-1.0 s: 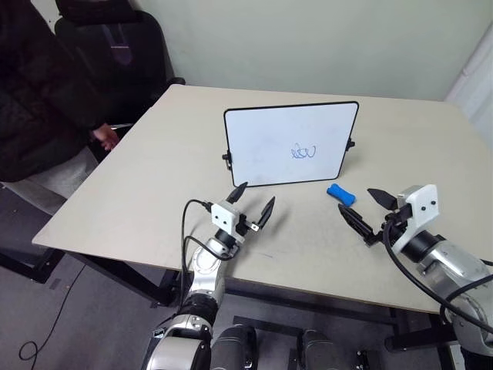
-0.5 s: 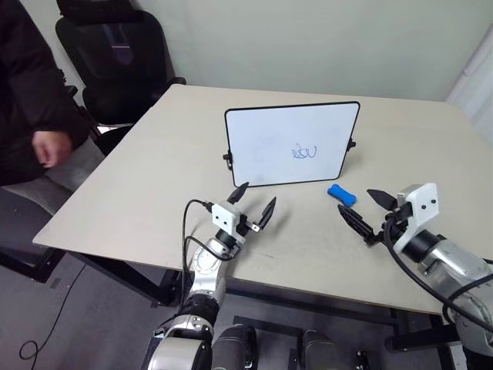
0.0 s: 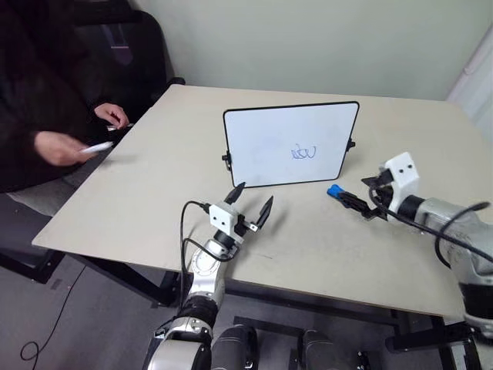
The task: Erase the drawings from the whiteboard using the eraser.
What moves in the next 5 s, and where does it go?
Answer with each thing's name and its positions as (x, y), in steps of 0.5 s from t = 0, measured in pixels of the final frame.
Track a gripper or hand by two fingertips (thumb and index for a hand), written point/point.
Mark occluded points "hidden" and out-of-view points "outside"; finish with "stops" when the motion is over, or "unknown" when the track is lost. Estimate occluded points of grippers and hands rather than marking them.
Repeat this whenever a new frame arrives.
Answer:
blue eraser: (341, 194) (341, 194) (341, 194) (340, 195) (319, 183) (303, 154) (304, 149) (307, 153) (324, 154) (305, 152) (285, 150)
right gripper: (337, 193)/(361, 180) (330, 200)/(352, 183) (335, 204)/(352, 190) (340, 203)/(349, 193) (320, 190)/(328, 184) (304, 162)/(312, 158) (302, 158)/(310, 155) (305, 160)/(313, 157) (321, 161)/(329, 159) (301, 160)/(310, 158) (283, 159)/(291, 156)
hand on the left: (90, 147)/(96, 154) (112, 137)/(116, 143) (119, 136)/(121, 141) (104, 139)/(103, 146) (23, 180)/(20, 185) outside outside outside outside outside outside
hand on the right: (119, 126)/(123, 126) (156, 117)/(169, 112) (156, 119)/(169, 113) (154, 118)/(167, 114) (150, 119)/(168, 116) (149, 123)/(169, 114) (148, 124)/(169, 115) (147, 125)/(169, 115) stops

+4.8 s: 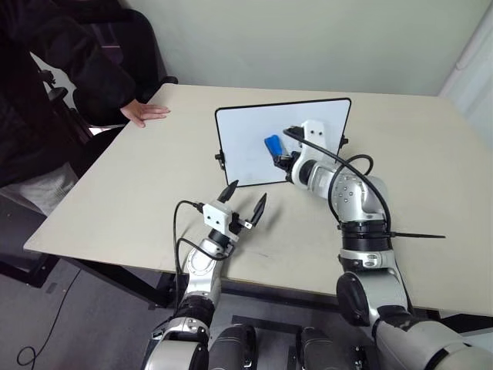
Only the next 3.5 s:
blue eraser: (275, 148) (299, 154) (284, 155) (284, 155) (305, 155) (318, 160) (291, 150) (334, 154)
right gripper: (273, 158)/(282, 155) (297, 161)/(306, 158) (282, 163)/(291, 159) (282, 162)/(291, 159) (299, 162)/(310, 158) (309, 167)/(322, 163) (287, 160)/(297, 155) (331, 165)/(341, 160)
hand on the left: outside outside outside outside outside outside (14, 195)/(7, 200) (22, 205)/(14, 215)

